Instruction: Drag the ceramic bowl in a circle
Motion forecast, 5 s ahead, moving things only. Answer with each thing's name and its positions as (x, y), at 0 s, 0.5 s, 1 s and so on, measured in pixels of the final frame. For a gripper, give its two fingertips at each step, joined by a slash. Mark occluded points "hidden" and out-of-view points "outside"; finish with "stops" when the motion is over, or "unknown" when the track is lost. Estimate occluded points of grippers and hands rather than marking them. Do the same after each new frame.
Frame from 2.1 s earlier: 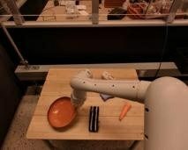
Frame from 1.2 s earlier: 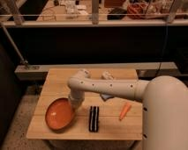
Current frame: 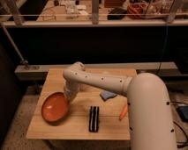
orange ceramic bowl: (55, 107) (62, 107) (68, 106) (66, 115) (58, 120) (54, 116) (58, 106) (68, 106) (73, 114) (60, 121) (51, 119)
robot's right gripper: (71, 102)/(69, 102) (76, 99)/(74, 99) (84, 106)/(83, 106) (85, 114)/(84, 114) (74, 117)/(73, 118) (69, 111)/(68, 111) (72, 101)/(71, 101) (83, 102)/(82, 102) (89, 114)/(88, 114) (77, 118)/(76, 118) (66, 115)/(64, 115)

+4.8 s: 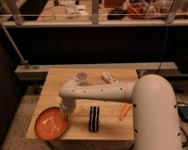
orange ceramic bowl: (51, 123) (51, 113) (59, 103) (67, 108) (63, 120) (53, 120) (47, 115) (53, 108) (61, 111) (65, 111) (60, 109)
robot's right gripper: (68, 118)/(67, 118) (66, 107)/(65, 107) (75, 100)/(74, 100) (83, 106)/(82, 106) (80, 117)/(79, 117) (68, 118)/(67, 118) (62, 108)/(61, 108) (68, 98)/(67, 99) (81, 103)/(80, 103) (81, 113)/(80, 113) (67, 114)/(66, 115)

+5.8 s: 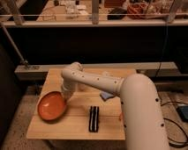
orange ceramic bowl: (52, 106) (58, 113) (64, 120) (59, 123) (52, 119) (57, 109) (67, 109) (67, 117) (54, 125) (49, 119) (55, 108)
robot's right gripper: (67, 100)/(66, 101) (80, 102)/(79, 102) (85, 113)/(84, 113) (76, 120)/(74, 120) (66, 111)/(65, 112) (71, 102)/(70, 102) (84, 106)/(83, 106) (87, 115)/(85, 115) (71, 118)/(70, 118) (64, 110)/(63, 111) (69, 101)/(68, 101)

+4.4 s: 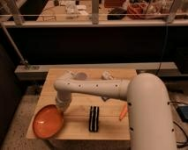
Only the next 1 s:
orange ceramic bowl: (48, 121) (53, 108) (63, 108)
robot's right gripper: (64, 112)/(63, 113) (68, 101)/(67, 101) (78, 103)/(77, 103)

